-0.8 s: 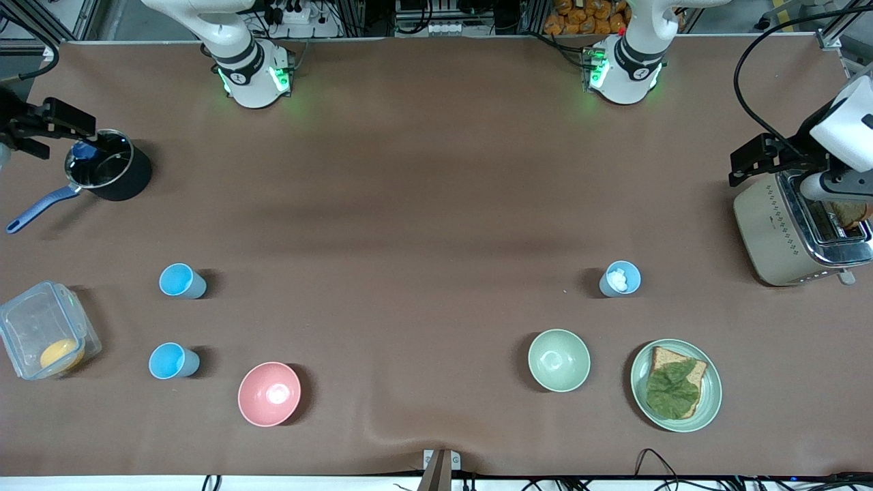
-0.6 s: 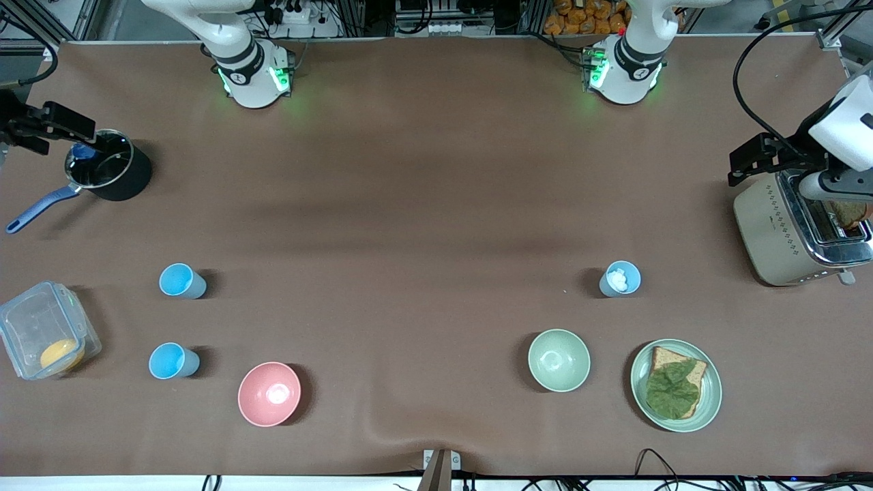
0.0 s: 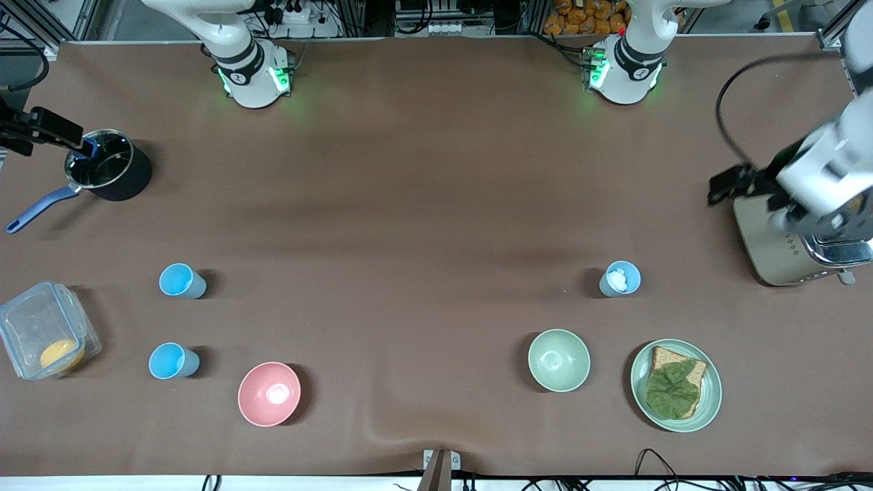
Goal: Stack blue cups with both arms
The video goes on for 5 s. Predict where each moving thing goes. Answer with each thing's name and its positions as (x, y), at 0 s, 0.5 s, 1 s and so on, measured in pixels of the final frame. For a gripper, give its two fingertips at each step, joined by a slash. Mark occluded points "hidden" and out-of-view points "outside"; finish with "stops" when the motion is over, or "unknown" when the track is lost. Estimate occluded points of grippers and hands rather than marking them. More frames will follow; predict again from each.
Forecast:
blue cup: (181, 282) (181, 282) (181, 282) (181, 282) (181, 282) (181, 282) (180, 283) (195, 277) (280, 255) (375, 230) (419, 217)
pale blue cup with white contents: (619, 280) (619, 280) (619, 280) (619, 280) (605, 278) (568, 271) (458, 238) (429, 227) stops
robot's left gripper: (710, 204)/(764, 209) (656, 262)/(700, 265) (637, 273)/(678, 277) (627, 283)/(663, 286) (626, 283)/(637, 284) (580, 276)/(582, 276) (470, 237)/(471, 237) (432, 225)/(438, 224) (418, 235)/(451, 226) (518, 215)/(561, 195) (682, 209)/(735, 197)
robot's right gripper: (34, 151)/(89, 152) (43, 214)/(94, 219) (110, 261)/(150, 266) (137, 264)/(173, 268) (146, 266)/(181, 270) (164, 272)/(184, 273) (167, 283)/(168, 283) (165, 274)/(166, 274) (265, 255)/(266, 255) (363, 227)/(364, 227) (406, 212)/(408, 212)

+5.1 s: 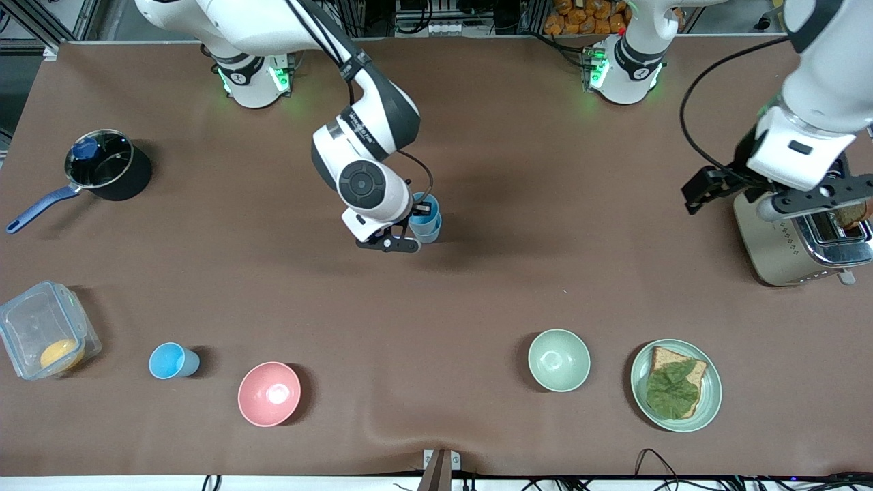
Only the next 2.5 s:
robot's left gripper: (691, 210)/(744, 199) (701, 211)/(756, 204) (693, 210)/(747, 204) (715, 209)/(773, 207) (753, 207)/(813, 205) (773, 201)/(830, 197)
robot's right gripper: (408, 211)/(409, 211) (403, 209)/(416, 211) (313, 239)/(351, 238) (149, 230)/(194, 221) (73, 191)/(129, 185) (64, 189)/(120, 186)

